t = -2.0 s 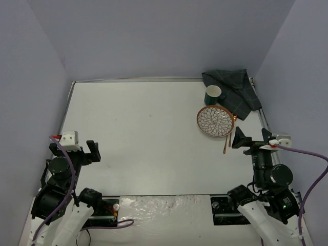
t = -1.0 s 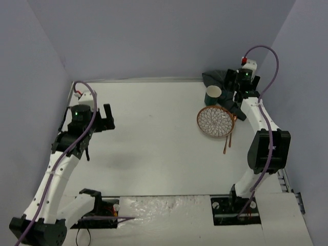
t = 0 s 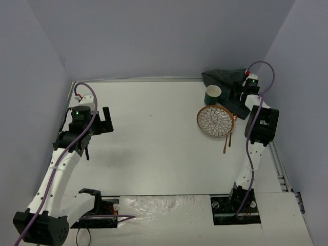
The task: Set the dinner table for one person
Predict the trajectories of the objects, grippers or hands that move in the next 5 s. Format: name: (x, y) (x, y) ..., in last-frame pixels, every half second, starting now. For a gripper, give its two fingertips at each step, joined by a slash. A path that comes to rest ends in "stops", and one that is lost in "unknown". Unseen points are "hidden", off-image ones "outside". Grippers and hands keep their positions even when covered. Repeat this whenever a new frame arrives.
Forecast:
dark checked cloth placemat: (234, 91) (233, 91) (233, 92) (233, 92) (233, 92) (232, 91) (228, 73) (219, 53) (138, 81) (141, 147) (141, 147)
robot's left gripper: (90, 126)/(110, 123) (90, 126)/(111, 123) (91, 127)/(111, 124) (92, 127)/(112, 124) (93, 127)/(113, 124) (93, 127)/(113, 125) (93, 127)/(113, 124) (93, 126)/(113, 124) (84, 123)/(106, 120) (88, 139)/(109, 135) (100, 134)/(118, 129)
robot's right gripper: (232, 97)/(247, 100) (240, 99)/(241, 99) (239, 100)/(244, 101) (237, 93)/(253, 95) (239, 98)/(252, 99) (244, 99)/(245, 99) (244, 71)/(245, 71) (223, 26)/(225, 25) (159, 47)/(161, 46) (169, 148)/(181, 143) (173, 134)/(188, 129)

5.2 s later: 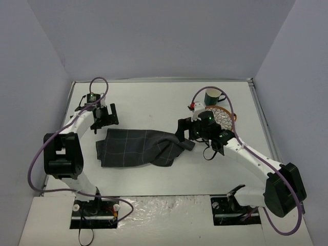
dark checked cloth placemat: (141, 147) (141, 147) (141, 147) (140, 147) (137, 144) (137, 144) (139, 137) (133, 110) (133, 120) (136, 143) (134, 144)
robot's left gripper: (101, 127)/(118, 123) (106, 130)/(119, 129) (114, 132)/(115, 131) (110, 123)/(111, 123) (109, 124)/(110, 124) (110, 124)/(111, 124) (106, 115)/(107, 115) (65, 81)/(66, 81) (55, 99)/(57, 99) (91, 112)/(92, 111) (94, 109)/(95, 109)
robot's right gripper: (176, 134)/(191, 129) (178, 137)/(194, 132) (180, 138)/(195, 134) (185, 138)/(202, 138) (180, 139)/(194, 140) (182, 139)/(188, 140) (187, 124)/(187, 124) (201, 78)/(202, 78) (206, 86)/(207, 85) (180, 112)/(181, 112) (173, 104)/(174, 104)

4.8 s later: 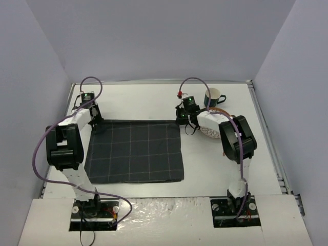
dark checked cloth placemat: (135, 151) (133, 135) (133, 134) (133, 134) (133, 134) (131, 133) (131, 133) (131, 133) (127, 130) (117, 123) (110, 118)
robot's left gripper: (97, 120)/(98, 120) (94, 108)/(96, 108) (75, 96)/(91, 91) (81, 141)/(94, 134) (88, 149)/(98, 142) (88, 144)/(94, 140) (83, 135)/(98, 125) (113, 129)/(129, 125) (112, 125)/(127, 121) (102, 119)/(117, 115) (95, 113)/(109, 109)
robot's right gripper: (177, 120)/(178, 119) (172, 101)/(175, 101) (175, 98)/(188, 96) (181, 131)/(194, 130) (174, 144)/(185, 143) (181, 142)/(184, 142) (175, 135)/(192, 132) (180, 126)/(198, 121) (183, 129)/(202, 124) stops

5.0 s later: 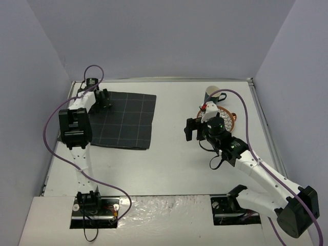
dark checked cloth placemat: (110, 118) (110, 118) (110, 118) (110, 118) (111, 112) stops
robot's left gripper: (95, 113)/(109, 108) (96, 111)/(110, 104) (116, 107)/(133, 107) (126, 120)/(142, 120) (127, 113)/(143, 113) (127, 112)/(143, 112) (114, 104)/(132, 102) (96, 122)/(114, 117) (94, 134)/(112, 129) stops
robot's right gripper: (185, 129)/(203, 124) (184, 130)/(203, 126) (185, 130)/(203, 125) (186, 130)/(204, 125) (186, 130)/(205, 125) (186, 131)/(204, 126) (186, 131)/(204, 126) (202, 124)/(220, 127) (216, 128)/(228, 139) (216, 127)/(224, 137) (218, 129)/(222, 136)

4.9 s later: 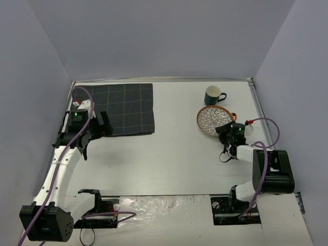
patterned plate with brown rim: (215, 121) (208, 126) (198, 132) (180, 128) (176, 126) (176, 126) (156, 121) (125, 109) (113, 100) (111, 101) (110, 103)
robot's left gripper: (93, 133)/(112, 128) (93, 133)/(112, 128) (117, 131)/(134, 128) (146, 131)/(162, 128) (158, 131)/(166, 129) (161, 129)/(163, 128) (152, 136)/(154, 135) (111, 116)/(112, 114) (105, 110)/(106, 109) (104, 111)/(105, 109) (104, 113)/(104, 112)
robot's right gripper: (217, 129)/(221, 136) (221, 133)/(221, 133) (210, 139)/(211, 140) (191, 131)/(192, 131) (189, 130)/(190, 130) (190, 129)/(190, 130) (185, 127)/(196, 131) (190, 124)/(203, 126) (191, 126)/(205, 127) stops

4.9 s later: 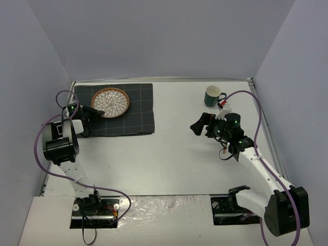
robot's left gripper: (103, 113)/(104, 111) (103, 116)/(105, 110) (83, 119)/(94, 106) (87, 120)/(105, 113) (86, 121)/(106, 116) stops
robot's right gripper: (191, 127)/(206, 127) (191, 126)/(206, 127) (196, 124)/(212, 124) (208, 106)/(224, 108) (216, 96)/(233, 94) (218, 96)/(229, 92) (215, 98)/(224, 93) (209, 105)/(216, 101) (214, 101)/(219, 98) (213, 100)/(217, 98) (214, 99)/(215, 98)

